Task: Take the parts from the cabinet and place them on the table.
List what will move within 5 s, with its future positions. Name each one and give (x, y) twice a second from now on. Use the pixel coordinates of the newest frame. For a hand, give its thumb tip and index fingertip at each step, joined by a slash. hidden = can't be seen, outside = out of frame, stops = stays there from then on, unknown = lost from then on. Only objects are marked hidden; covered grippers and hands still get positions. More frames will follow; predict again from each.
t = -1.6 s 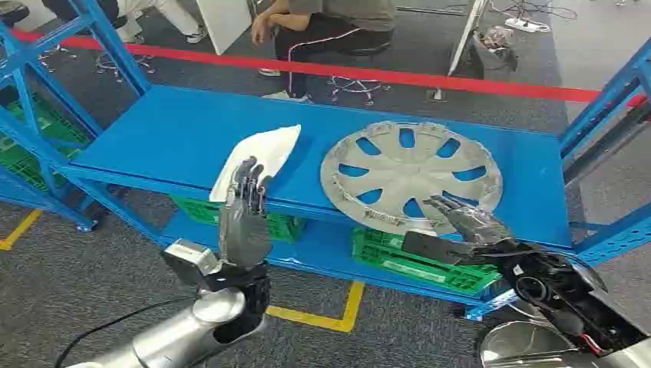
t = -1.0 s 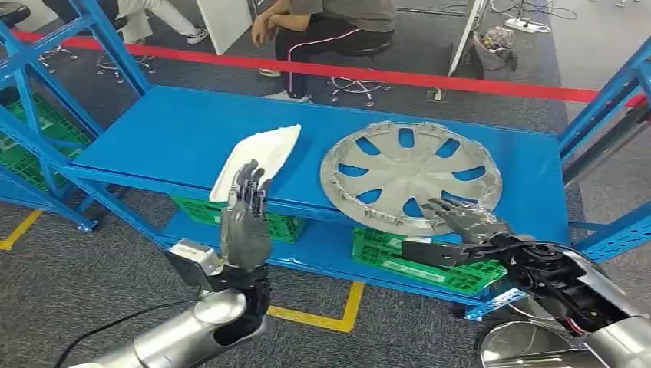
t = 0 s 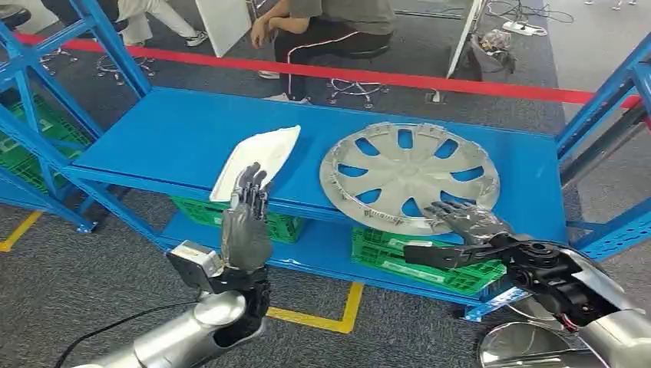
gray plastic hubcap: (410, 178) (412, 179) (413, 179) (415, 180) (416, 180) (426, 175) (435, 167) (439, 160) (450, 154) (436, 142) (444, 125)
left robot hand: (269, 187)/(256, 164) (266, 189)/(254, 166) (264, 190)/(252, 168) (261, 192)/(249, 171) (260, 190)/(249, 169) (260, 189)/(248, 168) (260, 189)/(247, 168) (260, 190)/(247, 169) (263, 194)/(251, 173) (268, 200)/(259, 178) (272, 200)/(262, 179)
right robot hand: (435, 230)/(425, 208) (436, 231)/(427, 211) (436, 232)/(428, 215) (436, 234)/(429, 218) (435, 235)/(427, 218) (439, 229)/(432, 211) (440, 218)/(439, 198) (437, 206)/(444, 185) (448, 190)/(454, 158) (449, 184)/(456, 146) (455, 183)/(467, 138)

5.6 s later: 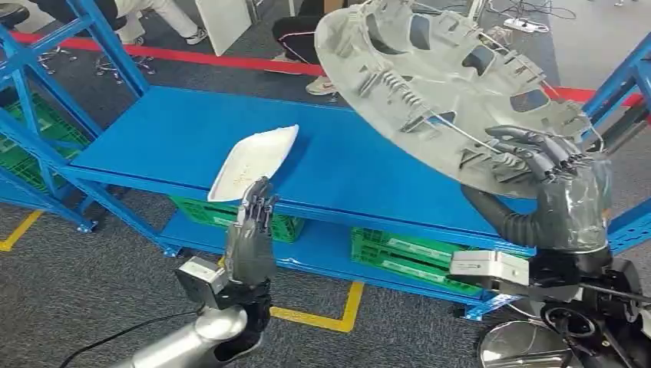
gray plastic hubcap: (456, 100) (453, 102) (451, 104) (448, 107) (448, 116) (446, 126) (444, 139) (436, 147) (430, 153) (425, 155) (420, 156)
left robot hand: (275, 200)/(264, 179) (276, 208)/(263, 179) (278, 216)/(262, 178) (281, 222)/(260, 178) (289, 221)/(260, 178) (293, 220)/(262, 177) (296, 219)/(266, 175) (294, 217)/(264, 173) (295, 216)/(266, 172) (292, 216)/(263, 172) (289, 217)/(260, 173)
right robot hand: (465, 187)/(486, 130) (465, 196)/(488, 137) (464, 205)/(490, 144) (464, 213)/(492, 150) (467, 216)/(496, 155) (465, 221)/(493, 163) (462, 228)/(486, 173) (454, 229)/(476, 177) (453, 233)/(472, 181) (449, 233)/(467, 181) (445, 231)/(462, 180)

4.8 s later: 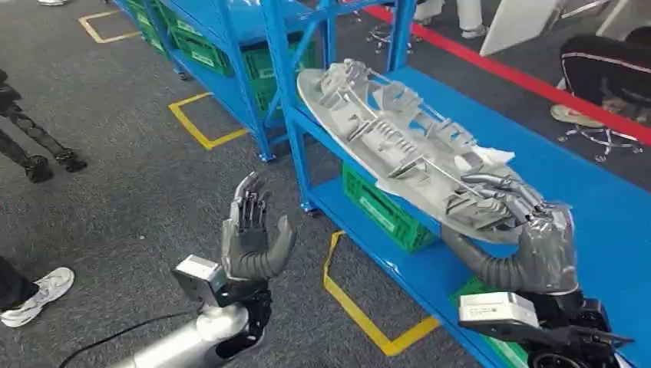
gray plastic hubcap: (419, 153) (421, 159) (406, 159) (416, 163) (414, 159) (419, 163) (423, 167) stops
right robot hand: (444, 230)/(461, 179) (447, 233)/(464, 182) (438, 232)/(453, 182) (446, 234)/(460, 184) (442, 229)/(457, 180) (446, 228)/(463, 182) (449, 228)/(468, 185) stops

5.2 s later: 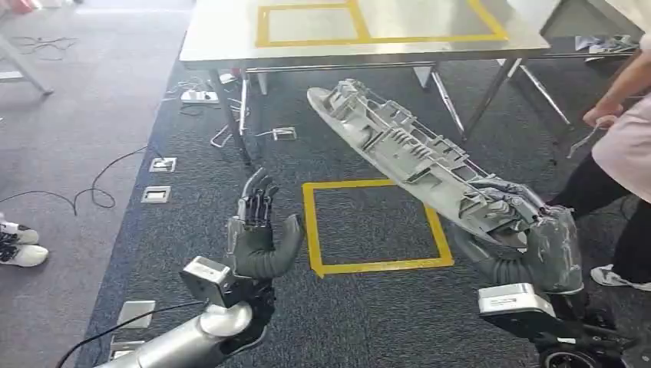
gray plastic hubcap: (422, 166) (416, 166) (419, 174) (418, 176) (416, 178) (414, 178) (411, 178) (417, 179) (419, 179) (421, 180) (425, 180)
left robot hand: (293, 216)/(262, 170) (290, 216)/(258, 169) (292, 213)/(262, 170) (293, 214)/(264, 170) (294, 216)/(267, 171) (291, 216)/(264, 171) (288, 216)/(261, 172) (294, 215)/(267, 170) (296, 215)/(269, 169) (298, 215)/(272, 170) (303, 217)/(279, 171)
right robot hand: (456, 231)/(473, 183) (450, 229)/(464, 183) (450, 233)/(465, 190) (448, 234)/(462, 191) (446, 235)/(459, 192) (443, 234)/(457, 193) (440, 233)/(455, 193) (445, 233)/(461, 195) (448, 233)/(463, 195) stops

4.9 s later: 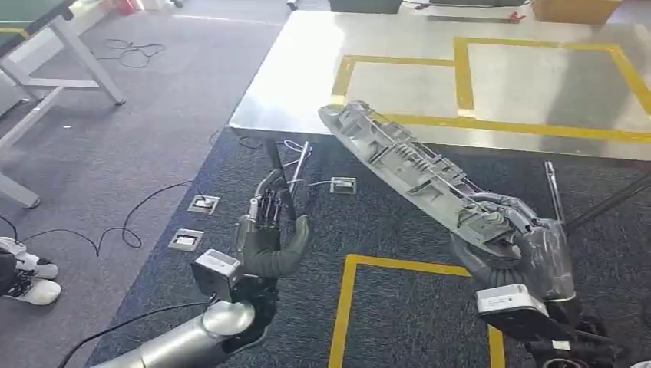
gray plastic hubcap: (426, 181) (432, 173) (443, 169) (464, 158) (494, 138) (517, 121) (529, 109) (544, 108) (566, 123) (582, 142) (597, 153)
right robot hand: (454, 235)/(469, 196) (458, 230)/(475, 192) (467, 224)/(485, 188) (485, 213)/(507, 177) (511, 196)/(537, 160) (530, 177)/(556, 143) (538, 157)/(561, 125) (549, 148)/(571, 118) (557, 155)/(582, 126) (562, 165)/(586, 142) (571, 174)/(598, 158)

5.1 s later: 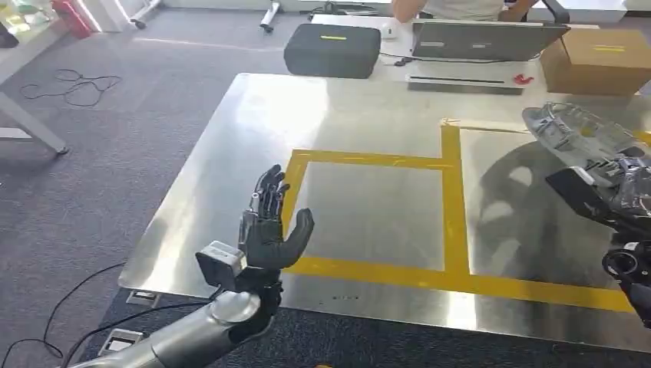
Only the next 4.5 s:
gray plastic hubcap: (600, 155) (592, 172) (581, 181) (580, 183) (580, 186) (551, 184) (498, 169) (441, 159) (395, 152) (343, 149)
left robot hand: (305, 209)/(278, 166) (305, 213)/(278, 169) (296, 217)/(279, 173) (286, 211)/(276, 173) (277, 206)/(273, 174) stops
right robot hand: (573, 176)/(600, 161) (573, 198)/(603, 183) (585, 210)/(617, 184) (578, 207)/(607, 174) (571, 203)/(596, 164) (572, 212)/(593, 165) (551, 225)/(562, 169) (544, 240)/(559, 172) (547, 252)/(565, 173) (562, 267)/(599, 173)

